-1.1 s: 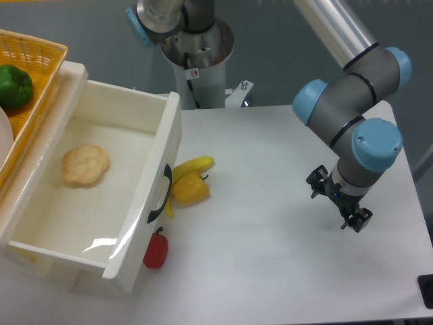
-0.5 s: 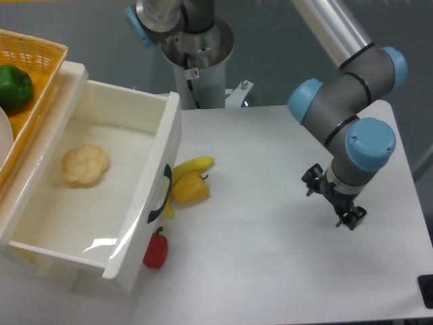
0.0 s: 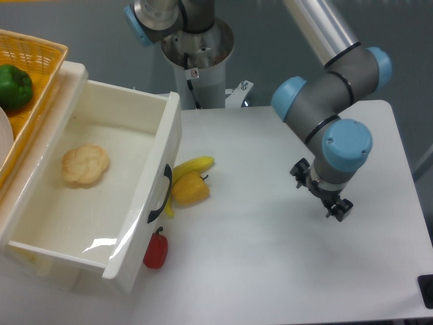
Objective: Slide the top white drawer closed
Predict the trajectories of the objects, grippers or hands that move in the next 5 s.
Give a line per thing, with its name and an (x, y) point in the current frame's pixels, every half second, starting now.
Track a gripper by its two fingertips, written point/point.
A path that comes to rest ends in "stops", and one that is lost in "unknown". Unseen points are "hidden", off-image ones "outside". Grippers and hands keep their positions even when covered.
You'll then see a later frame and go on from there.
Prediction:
white drawer with black handle: (97, 181) (97, 181) (97, 181) (97, 181) (97, 181) (97, 181) (95, 181) (91, 180) (85, 180) (77, 178) (69, 176)
round bread roll: (85, 165) (85, 165) (85, 165) (85, 165) (85, 165) (85, 165) (83, 164) (78, 163) (68, 160) (54, 156) (45, 154)
gripper: (329, 211)/(303, 184) (300, 219)/(279, 206) (259, 216)/(254, 214) (217, 201)/(214, 199) (190, 206)/(188, 205) (181, 205)/(179, 204) (171, 197)/(169, 196) (165, 195)/(163, 193) (152, 193)/(150, 191) (135, 190)/(133, 189) (121, 187)/(119, 186)

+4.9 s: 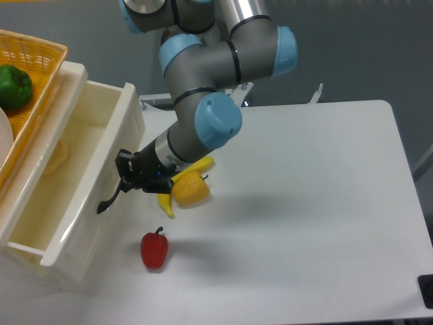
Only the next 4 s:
white drawer with black handle: (71, 177) (63, 174) (57, 172) (51, 170) stops
gripper: (125, 189)/(123, 187) (109, 184)/(107, 183) (98, 183)/(95, 181) (88, 184)/(85, 183) (88, 190)/(78, 183) (153, 208)/(115, 187) (233, 226)/(192, 210) (286, 228)/(251, 205) (322, 223)/(291, 198)

